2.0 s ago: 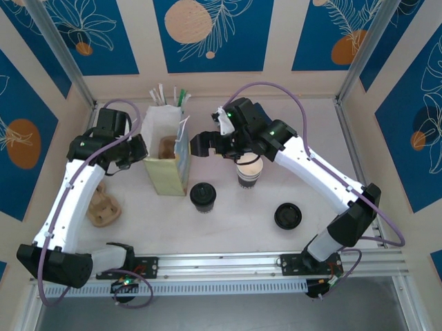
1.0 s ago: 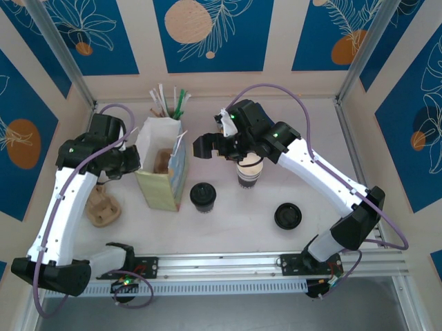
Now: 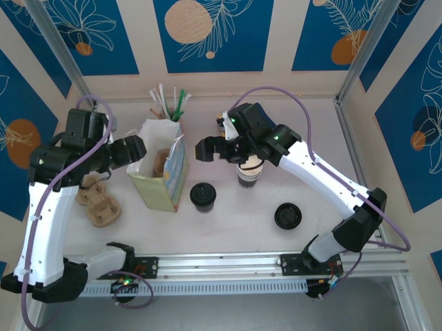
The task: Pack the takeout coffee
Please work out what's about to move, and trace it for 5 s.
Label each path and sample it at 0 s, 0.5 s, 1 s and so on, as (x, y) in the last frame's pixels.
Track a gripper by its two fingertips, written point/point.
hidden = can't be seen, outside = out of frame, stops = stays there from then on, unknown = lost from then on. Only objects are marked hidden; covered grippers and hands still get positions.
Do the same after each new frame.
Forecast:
robot's left gripper: (118, 157)/(141, 149) (154, 156)/(176, 154) (187, 170)/(210, 171) (194, 184)/(215, 183) (192, 191)/(213, 190) (193, 192)/(213, 191) (192, 192)/(213, 192) (192, 192)/(213, 191) (191, 191)/(213, 191) (190, 193)/(212, 193) (191, 195)/(212, 194)
robot's right gripper: (198, 155)/(221, 156) (220, 166)/(244, 169) (242, 170)/(265, 175) (254, 176)/(275, 180) (253, 178)/(274, 181) (252, 179)/(273, 182) (252, 179)/(273, 181) (252, 179)/(273, 181) stops

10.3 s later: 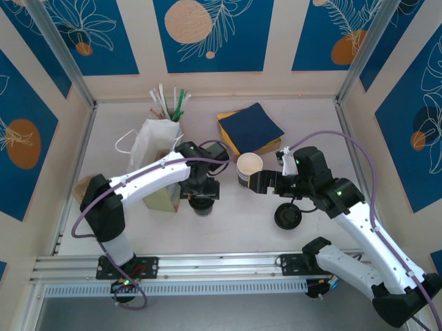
black lidded coffee cup: (202, 201) (202, 201) (202, 200) (205, 195) (206, 189) (198, 185) (194, 176) (185, 171) (175, 172) stops
robot's left gripper: (191, 197)/(211, 198) (192, 197)/(210, 198) (192, 197)/(209, 198) (196, 193)/(213, 194) (199, 185)/(217, 187) (187, 181)/(206, 183) (181, 172)/(200, 174) (171, 167)/(191, 168) (159, 170)/(178, 170) (151, 169)/(170, 168) (152, 169)/(171, 168)
robot's right gripper: (250, 181)/(271, 183) (250, 181)/(271, 183) (250, 181)/(270, 183) (250, 181)/(270, 183) (249, 181)/(270, 183) (246, 180)/(266, 182) (244, 180)/(264, 181) (240, 180)/(260, 181) (237, 180)/(257, 180) stops

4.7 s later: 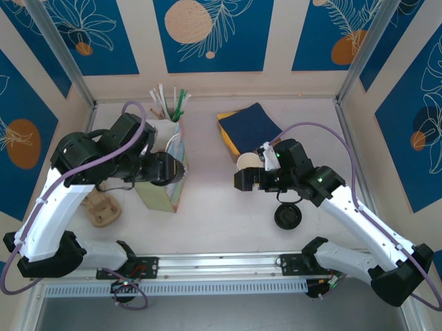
black lidded coffee cup: (166, 170) (175, 172) (194, 162) (203, 148) (199, 136) (191, 128) (182, 119) (170, 120) (151, 126) (146, 146) (146, 159)
robot's left gripper: (149, 169)/(168, 168) (159, 170)/(177, 169) (179, 162)/(197, 162) (188, 145)/(206, 145) (185, 132)/(202, 130) (177, 125)/(194, 122) (166, 119)/(183, 115) (152, 120)/(170, 116) (135, 127)/(154, 123) (131, 147)/(149, 143) (133, 159)/(151, 157)

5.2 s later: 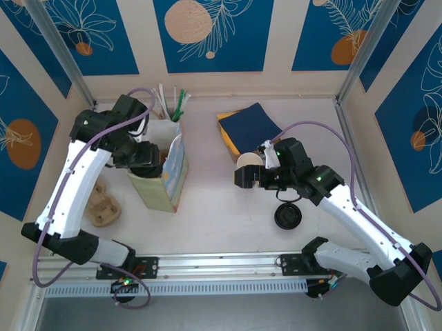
robot's left gripper: (133, 162)/(152, 161) (138, 162)/(156, 162) (141, 162)/(159, 162) (145, 165)/(162, 166) (145, 166)/(162, 167) (139, 161)/(156, 163) (136, 161)/(154, 163) (137, 162)/(155, 164) (139, 161)/(156, 164) (139, 160)/(156, 164) (144, 161)/(160, 165)

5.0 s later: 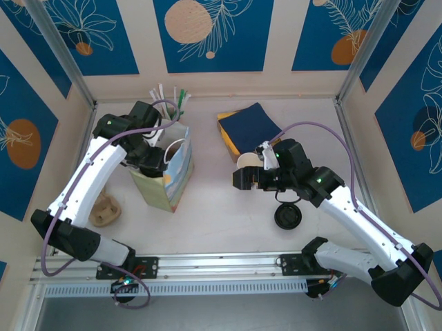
robot's left gripper: (144, 161)/(160, 165) (143, 161)/(160, 164) (144, 161)/(160, 165) (145, 161)/(161, 165) (146, 161)/(162, 165) (145, 161)/(161, 164) (144, 159)/(161, 163) (150, 161)/(165, 165) (152, 161)/(167, 165) (153, 164)/(168, 168) (153, 165)/(168, 169)
robot's right gripper: (233, 179)/(253, 179) (224, 177)/(239, 177) (185, 162)/(198, 164) (176, 155)/(186, 159) (172, 151)/(183, 156) (176, 154)/(184, 156) (181, 152)/(188, 154) (178, 156)/(188, 157) (183, 163)/(197, 163) (200, 173)/(211, 173) (196, 154)/(202, 155)

